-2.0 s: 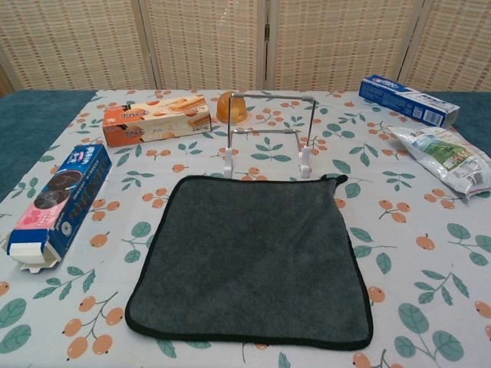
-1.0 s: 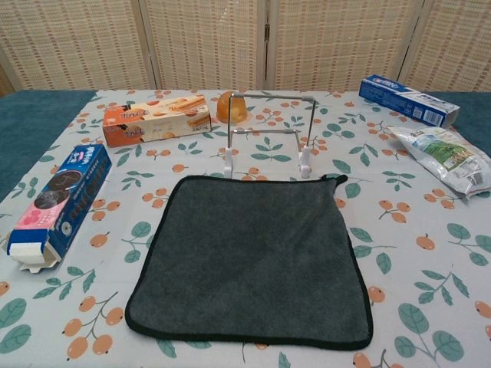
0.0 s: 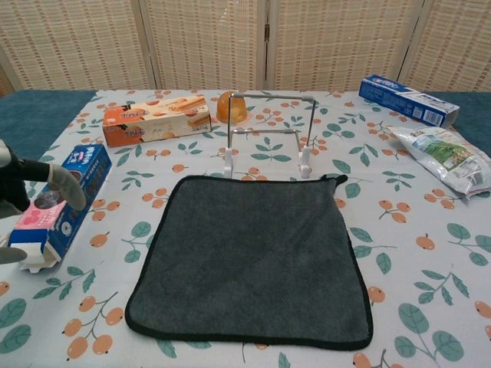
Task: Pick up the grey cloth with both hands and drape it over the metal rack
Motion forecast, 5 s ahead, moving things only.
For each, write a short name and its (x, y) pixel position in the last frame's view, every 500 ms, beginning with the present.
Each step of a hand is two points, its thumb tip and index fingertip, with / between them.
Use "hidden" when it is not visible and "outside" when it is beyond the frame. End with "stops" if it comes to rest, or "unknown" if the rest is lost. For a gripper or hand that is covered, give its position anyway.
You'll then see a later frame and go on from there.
left robot hand: (25, 255)/(81, 207) (72, 300)/(125, 257) (110, 327)/(158, 286) (135, 337)/(178, 298) (143, 326)/(170, 296) (155, 316)/(160, 300) (157, 309)/(155, 297) (156, 309)/(154, 298) (154, 310)/(152, 299) stops
right robot hand: outside outside (489, 268)/(484, 223) (489, 273)/(483, 229) (489, 278)/(474, 235) (479, 289)/(449, 248) (441, 317)/(405, 281) (402, 338)/(366, 304) (378, 341)/(344, 308) (367, 344)/(333, 311) (351, 331)/(320, 300)

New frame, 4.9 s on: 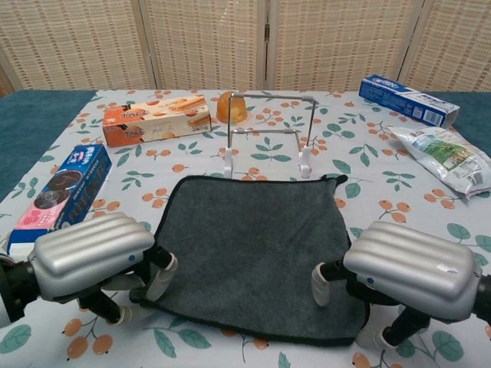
grey cloth with blue reverse side: (252, 258) (249, 249) (249, 242) (254, 224) (277, 170) (301, 132) (308, 120) (306, 117) (292, 109) (279, 107) (266, 100)
left robot hand: (152, 311)/(150, 299) (152, 307)/(150, 295) (153, 293)/(151, 282) (166, 249)/(160, 237) (193, 159)/(183, 146) (229, 99)/(219, 84) (257, 74)/(251, 59) (252, 69)/(247, 55) (229, 50)/(223, 37) (216, 43)/(211, 31) (203, 36)/(198, 22)
right robot hand: (356, 337)/(322, 304) (333, 305)/(312, 286) (332, 280)/(322, 266) (340, 229)/(332, 214) (365, 129)/(360, 107) (400, 61)/(399, 37) (393, 38)/(392, 15) (377, 29)/(379, 9) (354, 18)/(356, 2) (335, 18)/(337, 0) (330, 26)/(331, 8)

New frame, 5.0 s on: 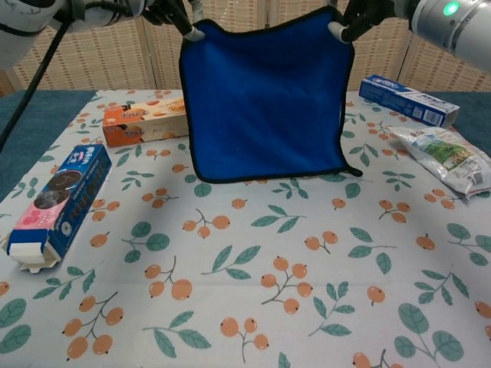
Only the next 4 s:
grey cloth with blue reverse side: (266, 100) (269, 107) (271, 112) (272, 127) (272, 135) stops
left robot hand: (203, 36)/(198, 22) (208, 45)/(204, 33) (207, 54)/(206, 37) (201, 61)/(202, 23) (175, 57)/(176, 14) (99, 58)/(99, 13) outside outside outside
right robot hand: (330, 26)/(331, 8) (326, 36)/(327, 19) (326, 45)/(324, 25) (329, 60)/(326, 10) (353, 43)/(343, 10) (420, 39)/(407, 24) outside outside outside

